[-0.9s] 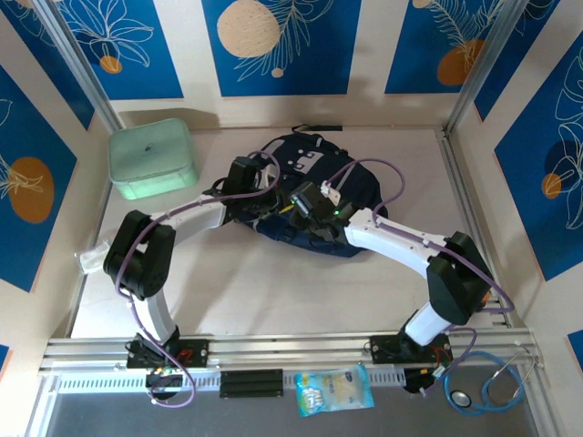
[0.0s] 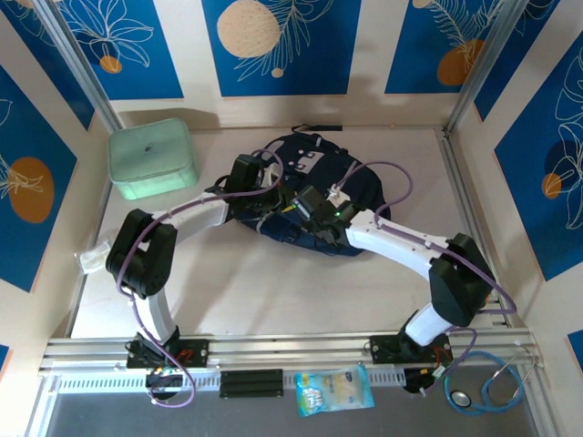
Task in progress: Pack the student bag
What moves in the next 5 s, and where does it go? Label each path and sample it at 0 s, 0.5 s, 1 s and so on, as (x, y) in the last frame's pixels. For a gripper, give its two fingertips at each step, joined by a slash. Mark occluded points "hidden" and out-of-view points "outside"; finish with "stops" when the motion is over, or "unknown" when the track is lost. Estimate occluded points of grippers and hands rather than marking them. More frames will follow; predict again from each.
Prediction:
navy student backpack: (312, 194) (312, 194) (312, 195) (310, 195) (310, 195) (304, 195) (290, 194) stops
robot's left gripper: (299, 202)/(299, 202) (299, 201)/(299, 201) (300, 203)/(300, 203) (296, 202)/(296, 202) (295, 202)/(296, 202) (276, 197)/(284, 192) (247, 210)/(257, 202) (246, 205)/(252, 199) (244, 200)/(252, 193) (255, 200)/(255, 199) (257, 199)/(257, 199)
robot's right gripper: (318, 222)/(321, 224) (329, 226)/(329, 226) (340, 226)/(343, 227) (335, 229)/(343, 229) (345, 225)/(346, 225) (337, 226)/(337, 226) (284, 224)/(284, 224) (268, 226)/(268, 226) (267, 226)/(268, 226) (275, 228)/(275, 228) (328, 213)/(328, 213)

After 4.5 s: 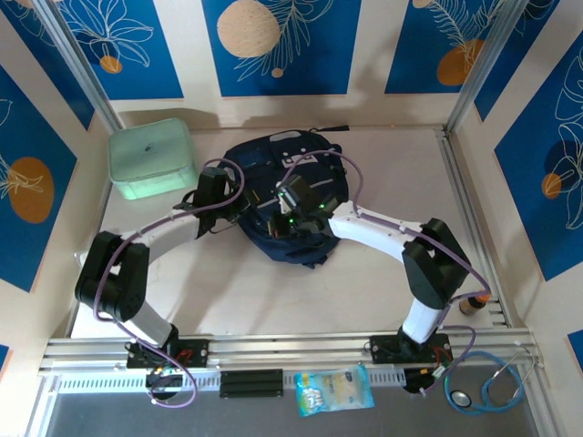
robot's left gripper: (255, 200)/(255, 199) (257, 199)/(258, 199) (242, 189)/(249, 185) (227, 207)/(238, 199) (238, 210)/(244, 204) (242, 207)/(242, 207) (241, 206)/(241, 206) (241, 207)/(241, 207) (244, 206)/(248, 204) (209, 191)/(234, 188) (150, 223)/(184, 215)
robot's right gripper: (275, 228)/(276, 228) (328, 212)/(329, 212) (307, 229)/(308, 229) (276, 233)/(277, 233) (275, 233)/(275, 233) (280, 234)/(280, 233) (302, 233)/(302, 233) (316, 218)/(319, 218) (323, 208)/(324, 208) (351, 181)/(375, 183) (394, 193)/(427, 206)

